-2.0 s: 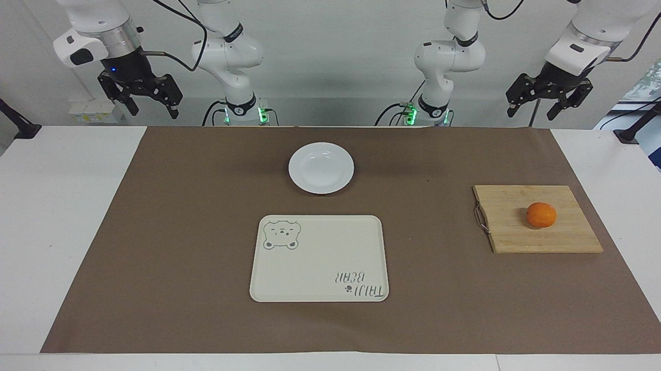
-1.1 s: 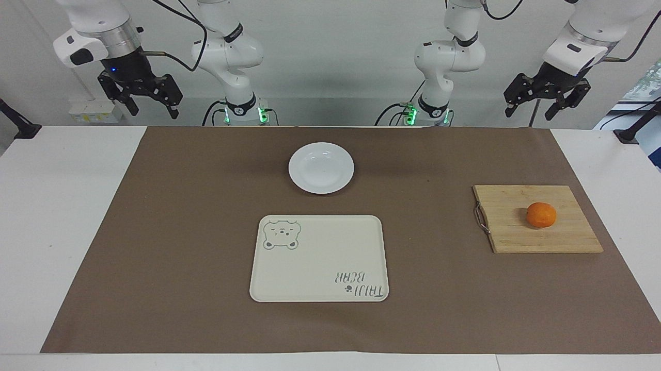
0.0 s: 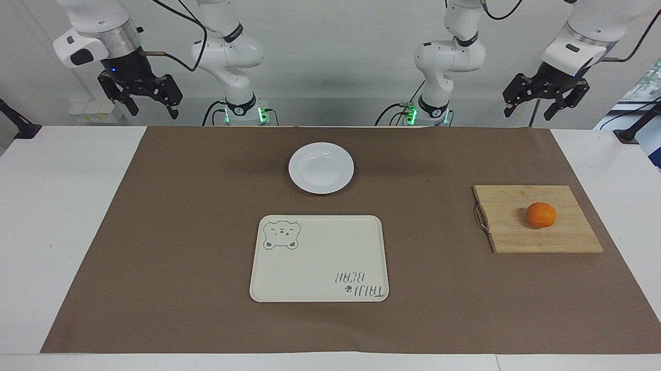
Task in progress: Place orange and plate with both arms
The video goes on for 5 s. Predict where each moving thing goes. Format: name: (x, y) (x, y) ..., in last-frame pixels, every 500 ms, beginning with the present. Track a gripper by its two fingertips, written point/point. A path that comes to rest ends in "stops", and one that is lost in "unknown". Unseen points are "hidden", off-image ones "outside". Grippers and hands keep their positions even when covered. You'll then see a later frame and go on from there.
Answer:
robot's left gripper: (510, 114)/(547, 116) (510, 114)/(547, 116) (508, 114)/(545, 117) (517, 125)/(554, 127) (544, 163)/(581, 167) (546, 182)/(580, 186) (542, 209)/(574, 213) (536, 217)/(566, 220) (528, 215)/(556, 218) (532, 215)/(555, 217) (516, 215)/(541, 220)

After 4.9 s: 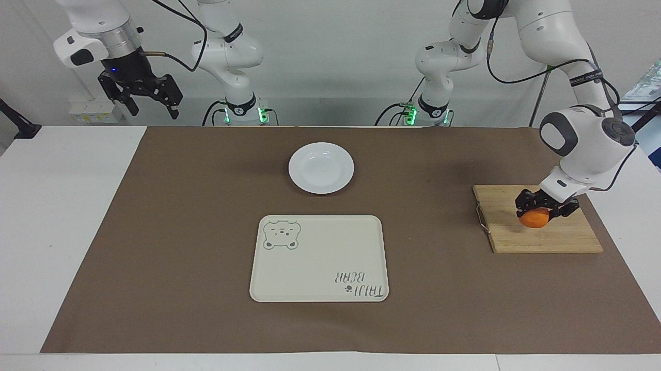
orange: (535, 215) (517, 213) (497, 207) (458, 196) (436, 188) (403, 177) (386, 171) (341, 159) (327, 163) (321, 164) (320, 166)
robot's left gripper: (521, 215)/(546, 220) (501, 210)/(527, 217) (464, 202)/(490, 208) (433, 189)/(458, 194) (408, 182)/(433, 187) (388, 175)/(413, 180) (372, 169)/(396, 175) (328, 158)/(350, 164) (315, 164)/(336, 170) (310, 164)/(330, 169) (308, 163)/(332, 170)

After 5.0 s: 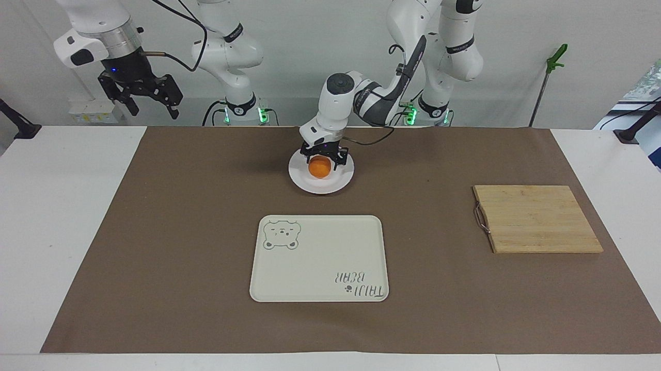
robot's left gripper: (308, 163)/(332, 170) (319, 175)/(347, 180) (378, 183)/(410, 186) (444, 157)/(479, 162) (497, 115)/(535, 122) (517, 109)/(556, 115) stops

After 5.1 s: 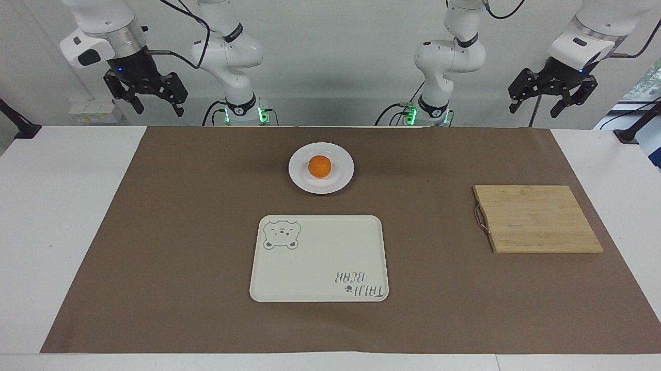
orange: (320, 166) (320, 166) (320, 166) (320, 166) (320, 166) (320, 166) (320, 166) (321, 166) (324, 167) (329, 177) (331, 188)
white plate: (321, 168) (321, 168) (321, 168) (321, 168) (321, 168) (321, 168) (321, 168) (322, 168) (325, 168) (329, 171) (332, 177)
robot's right gripper: (142, 111)/(179, 113) (171, 135)/(206, 133) (238, 166)/(265, 163) (268, 165)/(290, 161) (274, 167)/(292, 160) (281, 170)/(296, 161) (287, 173)/(302, 166) (291, 171)/(305, 164) (299, 170)/(305, 167) (302, 171)/(303, 170) (304, 180)/(305, 179)

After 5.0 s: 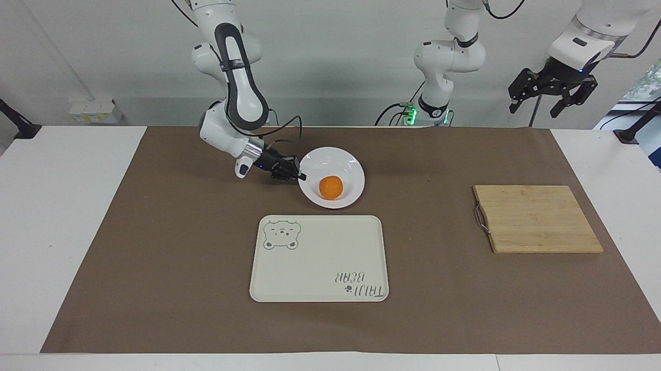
orange: (330, 188) (334, 192) (321, 211) (319, 248) (317, 266) (319, 265) stops
white plate: (332, 177) (334, 180) (324, 200) (323, 234) (321, 251) stops
robot's right gripper: (304, 179)/(305, 179) (305, 182)/(306, 182) (291, 199)/(292, 199) (294, 235)/(294, 235) (284, 250)/(284, 250) (290, 251)/(291, 250) (292, 250)/(295, 248) (257, 262)/(280, 252) (233, 256)/(262, 249) (223, 211)/(254, 208) (199, 180)/(230, 179)

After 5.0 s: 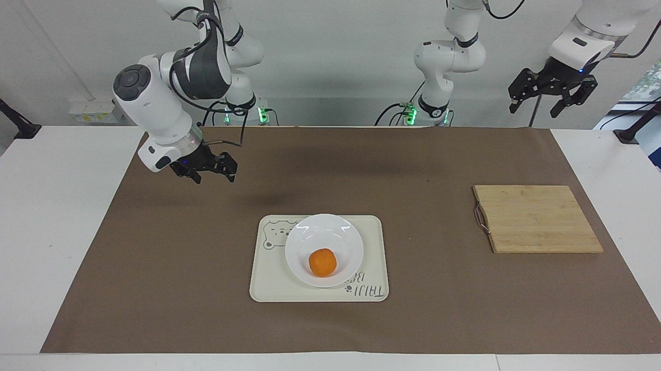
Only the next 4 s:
robot's right gripper: (200, 181)/(231, 179) (173, 160)/(204, 161) (158, 143)/(191, 144) (152, 122)/(189, 123) (151, 120)/(189, 121) (148, 120)/(186, 122) stops

